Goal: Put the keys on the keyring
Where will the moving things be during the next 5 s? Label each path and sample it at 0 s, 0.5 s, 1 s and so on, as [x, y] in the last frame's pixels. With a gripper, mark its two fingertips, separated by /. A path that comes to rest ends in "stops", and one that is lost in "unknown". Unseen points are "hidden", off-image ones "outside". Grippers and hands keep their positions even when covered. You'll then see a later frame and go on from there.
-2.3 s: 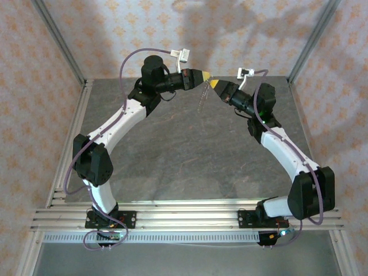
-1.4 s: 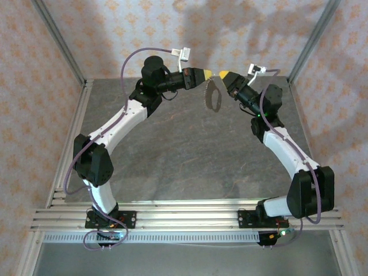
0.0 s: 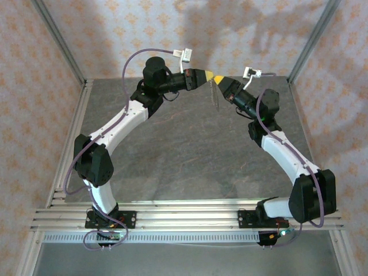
metal keyring plate with small rings: [215, 95] [214, 94] [207, 93] [206, 94] [209, 95] [210, 95] [212, 96] [217, 98] [209, 97] [220, 97] [209, 95]
key with purple tag: [211, 85] [209, 83] [210, 82] [209, 84] [208, 85] [208, 85] [210, 85] [219, 87] stops
robot's left gripper: [212, 74]/[212, 74] [211, 72]/[211, 72] [208, 69]/[211, 69] [201, 61]/[205, 62] [203, 74]/[206, 75] [208, 76]/[208, 76] [210, 76]/[210, 76] [215, 79]/[215, 79] [217, 73]/[217, 73] stops
robot's right gripper: [216, 78]/[216, 78] [215, 75]/[215, 75] [213, 74]/[213, 74] [213, 75]/[213, 75] [210, 76]/[210, 76] [210, 76]/[210, 76] [214, 73]/[215, 75] [232, 79]/[233, 81] [215, 84]/[216, 85] [229, 83]/[230, 84] [223, 78]/[224, 79]

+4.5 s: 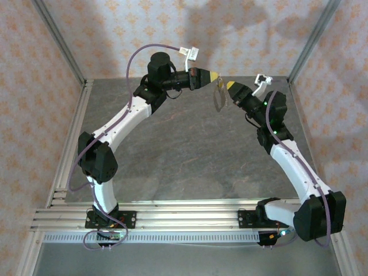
metal keyring plate with small rings: [220, 97] [209, 95] [204, 94] [208, 95] [207, 94] [208, 93] [212, 94] stops
robot's right gripper: [229, 83]/[230, 85] [223, 78]/[224, 78] [212, 82]/[213, 82] [215, 84]/[216, 84] [230, 83]/[231, 83] [223, 69]/[225, 71] [217, 68]/[218, 70] [216, 69]/[217, 70] [217, 72]/[217, 73] stops

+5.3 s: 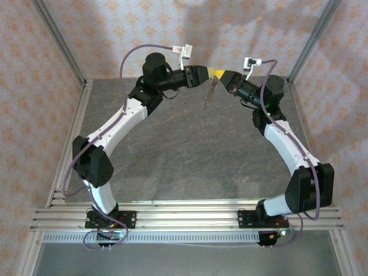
metal keyring plate with small rings: [210, 94] [209, 95] [213, 96] [213, 97] [214, 97] [215, 96] [218, 99] [216, 98] [214, 97] [214, 96] [213, 94]
robot's left gripper: [210, 70]/[213, 70] [205, 63]/[208, 63] [207, 73]/[210, 73] [211, 74]/[213, 75] [212, 75]/[213, 75] [212, 75]/[212, 75] [216, 81]/[216, 81] [215, 74]/[215, 74] stops
robot's right gripper: [216, 73]/[216, 73] [214, 75]/[214, 75] [214, 75]/[214, 75] [214, 75]/[214, 75] [215, 75]/[215, 75] [215, 75]/[215, 75] [224, 74]/[226, 76] [225, 89]/[227, 92] [216, 92]/[217, 94] [221, 91]/[223, 93] [222, 86]/[227, 88]

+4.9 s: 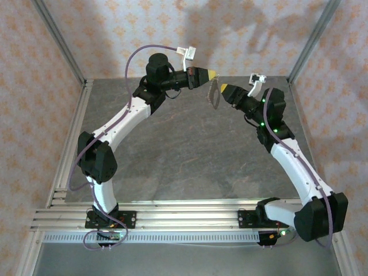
metal keyring plate with small rings: [214, 94] [210, 95] [206, 95] [214, 95] [219, 96] [217, 99] [215, 103] [213, 105] [212, 104] [215, 106] [216, 107]
key with purple tag: [217, 83] [217, 82] [217, 81] [218, 82] [219, 86] [219, 89] [219, 92] [220, 94] [222, 93] stops
robot's left gripper: [214, 73]/[214, 73] [214, 73]/[214, 73] [215, 73]/[215, 73] [216, 73]/[216, 73] [216, 76]/[216, 76] [217, 82]/[217, 82] stops
robot's right gripper: [223, 86]/[227, 88] [216, 83]/[221, 85] [213, 82]/[216, 83] [227, 85]/[232, 86] [229, 95]/[236, 96] [222, 99]/[230, 100] [219, 100]/[227, 100] [217, 100]/[227, 99] [218, 96]/[227, 95] [219, 98]/[225, 97] [221, 98]/[223, 97]

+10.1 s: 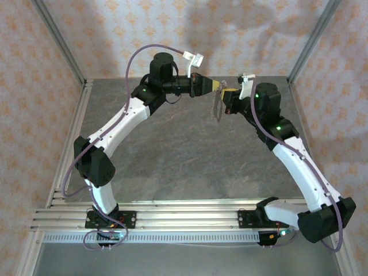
metal keyring plate with small rings: [218, 106] [207, 106] [196, 106] [197, 113] [197, 121] [199, 128] stops
key with purple tag: [224, 86] [213, 90] [202, 94] [209, 120] [208, 137] [207, 149] stops
robot's left gripper: [217, 83]/[218, 84] [197, 81]/[200, 81] [183, 76]/[187, 75] [182, 78]/[185, 78] [182, 79]/[185, 78] [182, 79]/[185, 78] [179, 83]/[186, 81] [138, 94]/[158, 91] [95, 123]/[117, 116] [101, 132]/[121, 127] [110, 131]/[130, 129]
robot's right gripper: [224, 91]/[224, 91] [216, 98]/[216, 98] [203, 97]/[203, 97] [209, 125]/[209, 125] [208, 138]/[208, 138] [208, 151]/[209, 151] [204, 137]/[216, 138] [235, 111]/[254, 118] [258, 115]/[278, 123] [255, 128]/[274, 135] [251, 124]/[270, 129]

